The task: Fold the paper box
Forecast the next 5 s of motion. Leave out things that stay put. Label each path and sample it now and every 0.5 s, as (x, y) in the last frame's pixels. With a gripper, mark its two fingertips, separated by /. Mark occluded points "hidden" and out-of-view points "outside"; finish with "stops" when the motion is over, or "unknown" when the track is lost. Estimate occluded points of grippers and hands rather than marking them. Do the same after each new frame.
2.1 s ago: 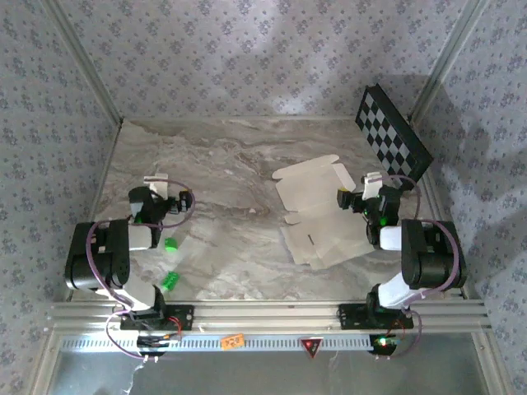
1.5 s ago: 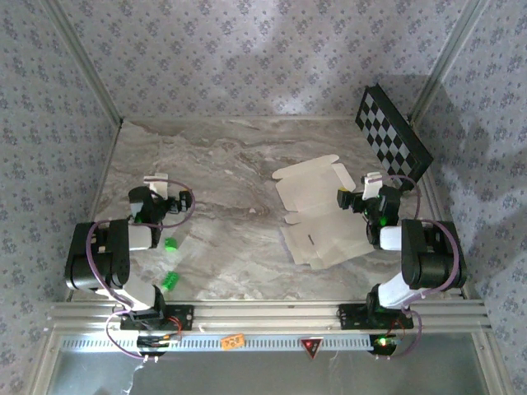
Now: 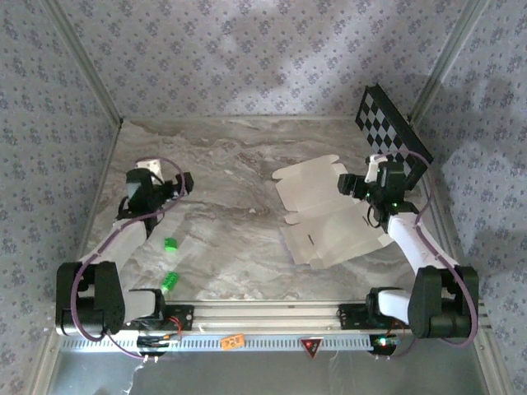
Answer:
flat cardboard box blank: (331, 214) (331, 214) (331, 214) (320, 197) (287, 205) (288, 216) (291, 225) (294, 221) (283, 211) (266, 212) (265, 212)
robot's left gripper: (162, 181)/(186, 175) (192, 201)/(215, 196) (191, 207)/(214, 200) (183, 208)/(207, 200) (180, 210)/(203, 202) (192, 208)/(210, 201) (241, 200)/(252, 200) (242, 218)/(252, 218) (250, 240)/(261, 241) (252, 244)/(265, 245) (239, 209)/(252, 209)
robot's right gripper: (343, 178)/(367, 181) (311, 187)/(332, 191) (309, 173)/(329, 179) (294, 154)/(313, 160) (245, 176)/(263, 176) (244, 221)/(263, 216) (289, 230)/(311, 231) (302, 222)/(325, 227) (287, 186)/(307, 190) (254, 183)/(272, 185) (270, 179)/(287, 182)

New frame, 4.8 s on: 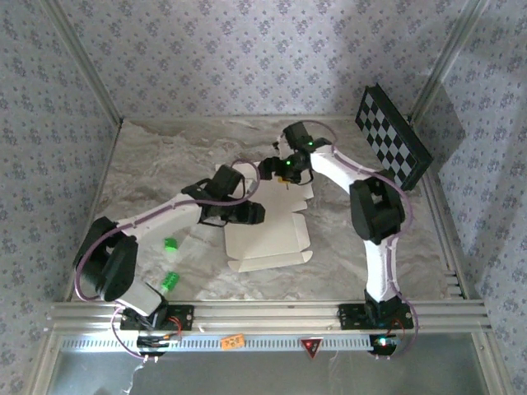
robot's left gripper: (249, 217)/(262, 217) (230, 211)/(243, 211) (228, 214)/(239, 212) (232, 210)/(243, 208) (222, 205)/(234, 201) (220, 214)/(235, 208) (221, 216)/(237, 210) (222, 216)/(235, 210) (223, 214)/(234, 209) (222, 213)/(234, 208) (226, 209)/(236, 204)
robot's right gripper: (260, 178)/(279, 180) (276, 197)/(292, 201) (281, 207)/(297, 211) (286, 206)/(304, 209) (261, 197)/(276, 200) (260, 209)/(274, 212) stops

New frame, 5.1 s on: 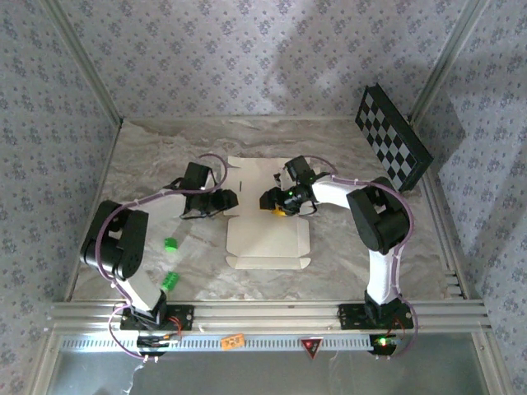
robot's left gripper: (225, 208)/(236, 203) (223, 212)/(235, 207) (222, 213)/(235, 207) (221, 212)/(234, 207) (223, 212)/(234, 207) (224, 208)/(234, 204) (227, 208)/(240, 203) (221, 214)/(239, 208) (226, 211)/(238, 206) (234, 205)/(245, 201) (246, 208)/(255, 203)

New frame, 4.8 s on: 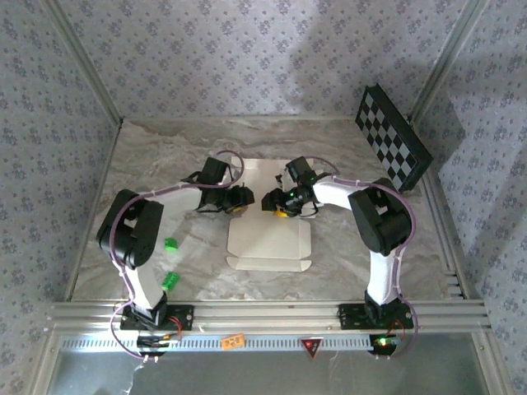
flat cardboard box blank: (272, 211) (272, 212) (269, 217) (265, 221) stops
robot's left gripper: (243, 205)/(253, 201) (246, 209)/(254, 206) (243, 215)/(251, 213) (235, 215)/(245, 213) (221, 198)/(231, 195) (210, 199)/(221, 196) (215, 175)/(229, 170) (216, 166)/(231, 159) (216, 168)/(231, 161) (216, 172)/(231, 165) (215, 173)/(231, 165)
robot's right gripper: (263, 210)/(275, 213) (267, 212)/(276, 214) (271, 214)/(279, 216) (272, 211)/(280, 213) (270, 212)/(278, 214) (274, 216)/(282, 218) (260, 180)/(267, 183) (258, 171)/(264, 175) stops

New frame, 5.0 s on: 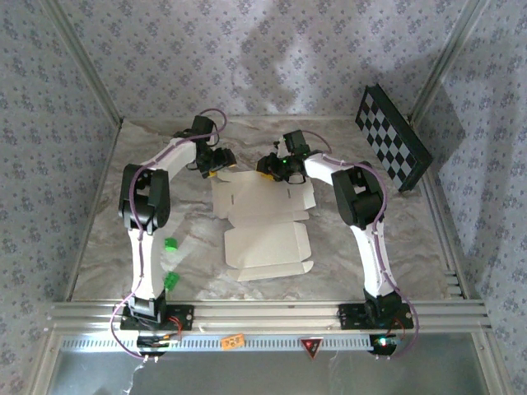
flat cardboard box blank: (265, 221) (265, 221) (266, 221) (265, 221) (264, 222) (263, 222) (263, 222) (263, 222) (263, 224) (269, 207) (275, 209)
robot's left gripper: (215, 173)/(231, 165) (220, 173)/(233, 167) (234, 171)/(245, 166) (238, 175)/(249, 169) (232, 161)/(245, 156) (207, 184)/(222, 180) (213, 189)/(222, 187) (219, 187)/(225, 186) (225, 187)/(226, 187) (233, 162)/(234, 163) (239, 163)/(239, 163)
robot's right gripper: (257, 171)/(263, 175) (257, 171)/(263, 175) (258, 172)/(264, 176) (258, 172)/(264, 175) (262, 174)/(268, 178) (267, 166)/(275, 170) (275, 178)/(282, 182) (283, 170)/(291, 174) (296, 167)/(304, 171) (314, 151)/(325, 148) (301, 167)/(311, 152)

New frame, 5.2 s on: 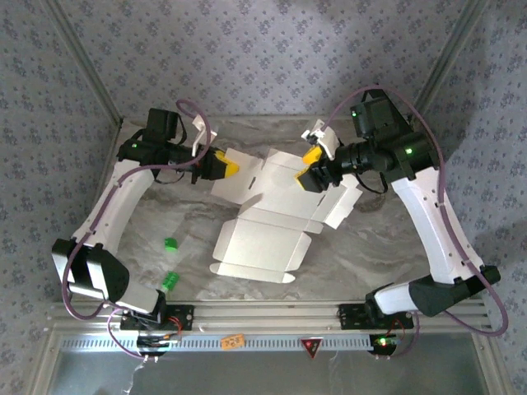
flat cardboard box blank: (277, 209) (275, 209) (277, 211) (274, 207) (272, 203) (272, 203) (275, 210) (279, 216) (272, 220) (267, 222) (263, 221)
robot's left gripper: (238, 168)/(238, 169) (236, 174)/(235, 175) (234, 174)/(234, 175) (234, 170)/(234, 171) (228, 148)/(231, 156) (219, 138)/(228, 143) (241, 186)/(248, 187) (254, 223)/(257, 223) (256, 230)/(258, 230) stops
robot's right gripper: (296, 178)/(304, 162) (294, 177)/(300, 162) (291, 181)/(294, 168) (292, 187)/(292, 183) (289, 182)/(290, 182) (294, 174)/(294, 173) (303, 185)/(304, 185) (303, 191)/(304, 191) (295, 194)/(295, 194) (284, 195)/(285, 195) (276, 198)/(276, 198)

